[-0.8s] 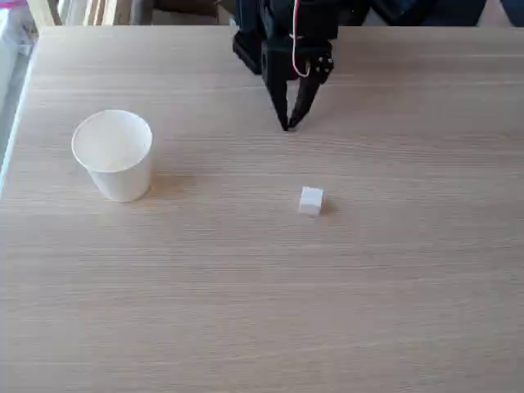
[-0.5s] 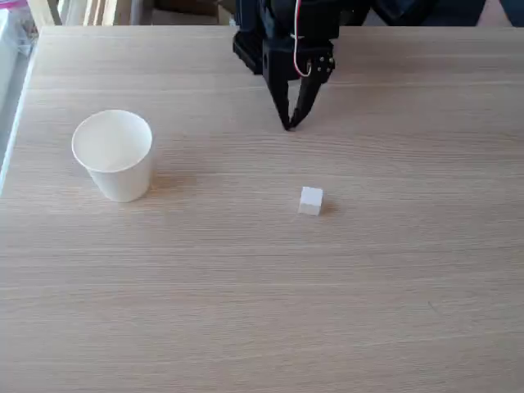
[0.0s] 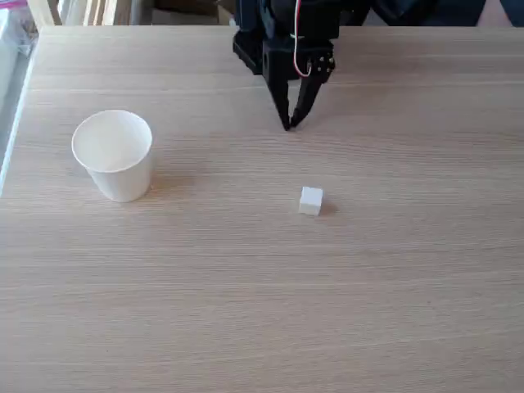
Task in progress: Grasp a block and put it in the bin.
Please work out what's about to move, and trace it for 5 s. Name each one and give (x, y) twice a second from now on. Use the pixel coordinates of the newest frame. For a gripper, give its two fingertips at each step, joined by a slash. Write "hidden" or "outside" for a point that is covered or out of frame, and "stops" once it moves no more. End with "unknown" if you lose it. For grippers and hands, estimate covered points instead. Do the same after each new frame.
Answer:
gripper: (289, 127)/(289, 127) (289, 127)/(289, 127) (289, 127)/(289, 127) (284, 133)/(293, 132) (293, 129)/(321, 125) (303, 145)/(336, 144) (313, 167)/(350, 169) (302, 174)/(338, 180) (302, 180)/(338, 187) (298, 189)/(335, 197) (296, 196)/(332, 205)

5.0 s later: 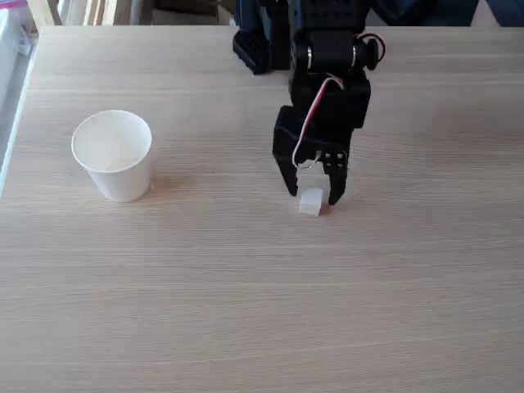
small white cube: (311, 201) (306, 201) (280, 190) (154, 136) hidden hidden hidden hidden hidden hidden hidden
gripper: (296, 196)/(332, 205) (296, 201)/(314, 205) (274, 192)/(289, 196) (118, 121)/(130, 129) (102, 119)/(114, 128) (95, 134)/(128, 156) (151, 119)/(152, 120) (296, 126)/(296, 126) (296, 131)/(296, 131) (291, 128)/(291, 128) (289, 128)/(289, 128)

